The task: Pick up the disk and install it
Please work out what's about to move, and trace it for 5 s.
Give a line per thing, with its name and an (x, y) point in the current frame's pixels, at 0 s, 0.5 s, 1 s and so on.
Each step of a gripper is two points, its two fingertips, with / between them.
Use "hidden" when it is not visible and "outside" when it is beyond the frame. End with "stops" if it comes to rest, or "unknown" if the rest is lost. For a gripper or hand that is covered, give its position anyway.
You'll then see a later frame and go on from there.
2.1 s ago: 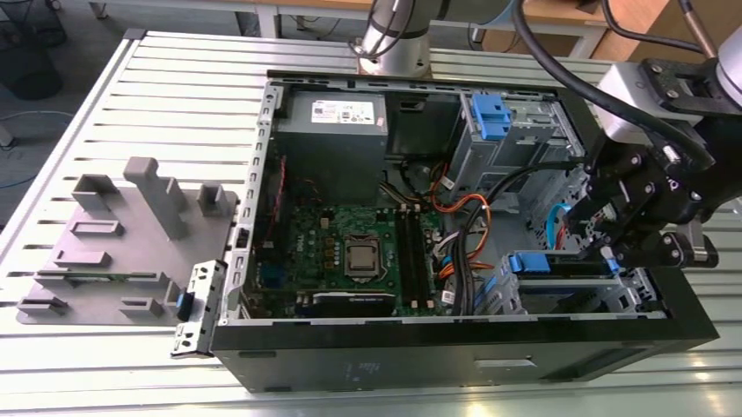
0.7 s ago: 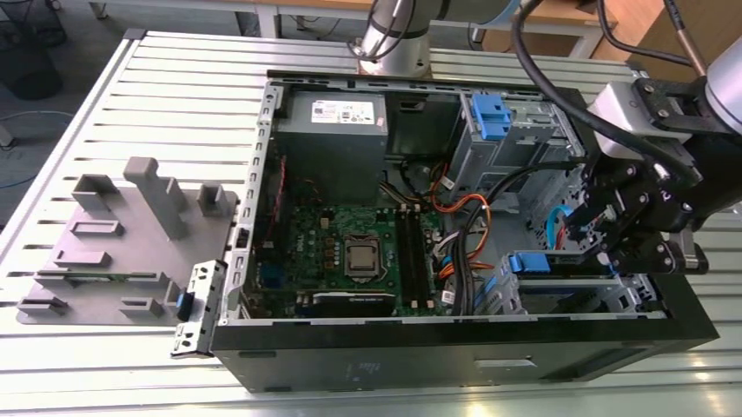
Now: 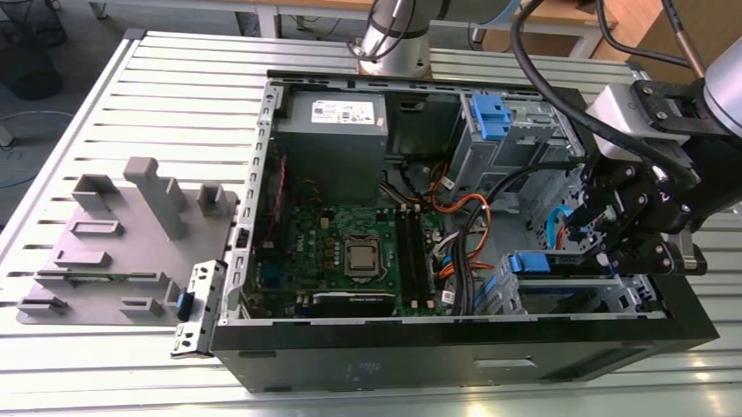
gripper: (578, 223)/(589, 259) (578, 223)/(589, 259) (578, 228)/(587, 255) (580, 237)/(584, 247) (581, 239)/(583, 245) (581, 240)/(583, 245) (578, 241)/(580, 247) stops

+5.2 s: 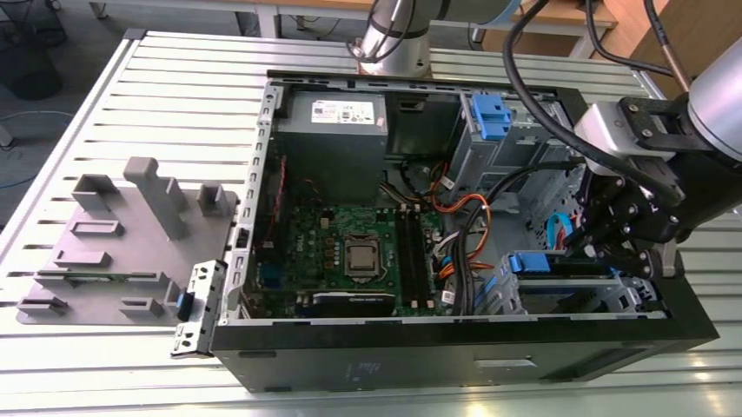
gripper: (576, 245)/(578, 251) (575, 246)/(577, 251) (574, 247)/(576, 252) (574, 247)/(576, 253) (573, 249)/(574, 254) (572, 249)/(574, 255) (572, 249)/(574, 255) (570, 243)/(576, 261) (575, 238)/(581, 256) (581, 232)/(587, 250) (585, 231)/(592, 250)

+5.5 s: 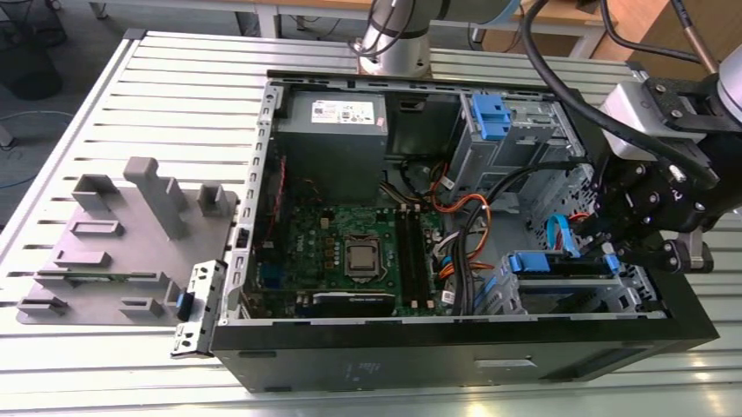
gripper: (587, 231)/(594, 250) (588, 231)/(594, 250) (588, 231)/(595, 249) (591, 228)/(598, 246) (592, 227)/(599, 245) (590, 224)/(597, 242) (588, 221)/(595, 239) (587, 219)/(594, 237) (593, 218)/(600, 236) stops

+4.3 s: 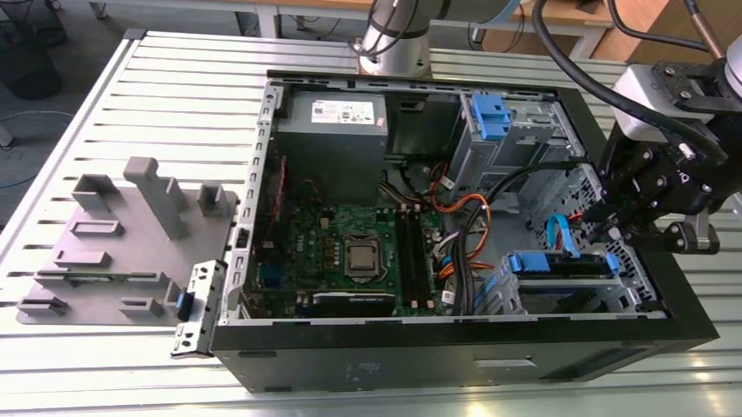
gripper: (594, 218)/(601, 236) (594, 218)/(601, 236) (593, 215)/(602, 239) (594, 215)/(603, 239) (599, 215)/(608, 239) (598, 211)/(608, 235) (601, 211)/(610, 234) (608, 211)/(617, 234) stops

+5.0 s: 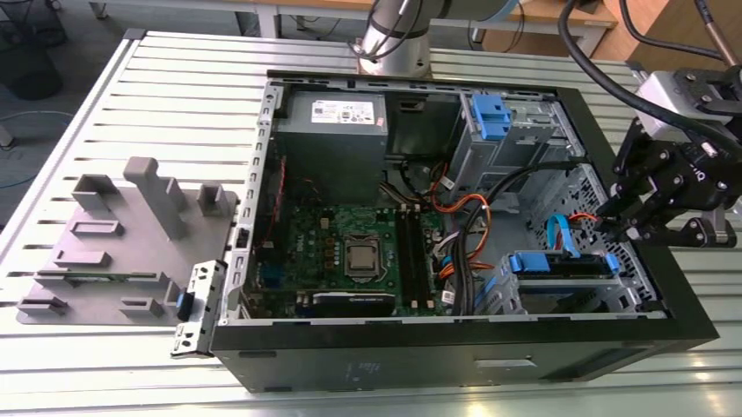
gripper: (609, 213)/(618, 236) (608, 213)/(618, 236) (610, 216)/(616, 233) (612, 222)/(614, 227) (612, 222)/(614, 227) (607, 222)/(609, 227) (600, 223)/(602, 228) (602, 227)/(605, 233) (604, 231)/(606, 237) (606, 236)/(609, 242) (607, 239)/(610, 244)

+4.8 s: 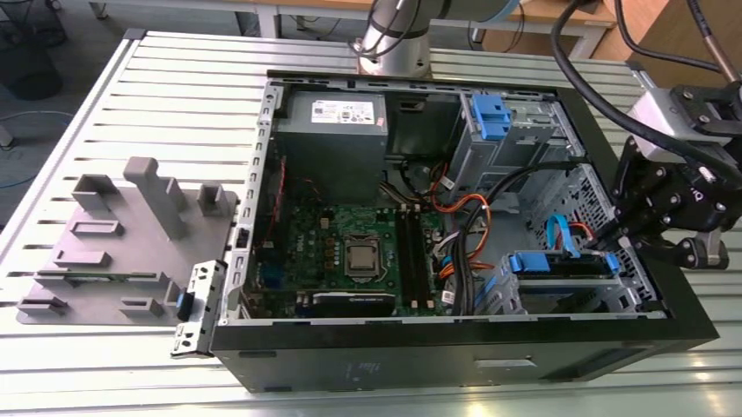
gripper: (607, 238)/(610, 243) (607, 240)/(609, 246) (607, 241)/(610, 247) (608, 243)/(611, 249) (608, 246)/(610, 252) (608, 249)/(610, 255) (607, 250)/(609, 256) (607, 250)/(609, 256) (605, 247)/(610, 259) (603, 245)/(610, 263) (599, 246)/(606, 264)

